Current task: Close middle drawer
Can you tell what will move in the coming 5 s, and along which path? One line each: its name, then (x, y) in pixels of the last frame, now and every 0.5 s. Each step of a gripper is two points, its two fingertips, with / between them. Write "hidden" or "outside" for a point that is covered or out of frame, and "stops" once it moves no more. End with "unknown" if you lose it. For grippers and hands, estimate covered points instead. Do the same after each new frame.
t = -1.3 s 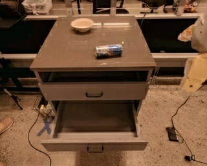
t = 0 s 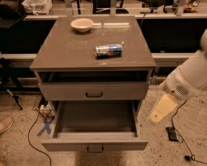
grey drawer with black handle: (96, 126) (96, 126) (96, 126) (96, 126) (96, 126) (96, 125) (96, 125) (96, 121) (96, 119) (96, 116) (96, 112)
robot gripper: (151, 124)/(148, 121) (136, 140)/(133, 137) (130, 146)/(127, 143) (123, 150)/(121, 147) (121, 151)/(119, 148) (121, 151)/(120, 148) (122, 151)/(121, 148) (121, 149)/(120, 145) (120, 147)/(119, 143) (119, 140)/(119, 136) (118, 130)/(118, 127)

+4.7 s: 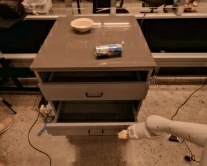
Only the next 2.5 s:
grey drawer with black handle: (96, 114) (96, 110) (97, 104) stops
robot gripper: (119, 138)/(118, 134) (118, 129)/(117, 126) (117, 125)/(116, 122) (111, 116)/(111, 112) stops

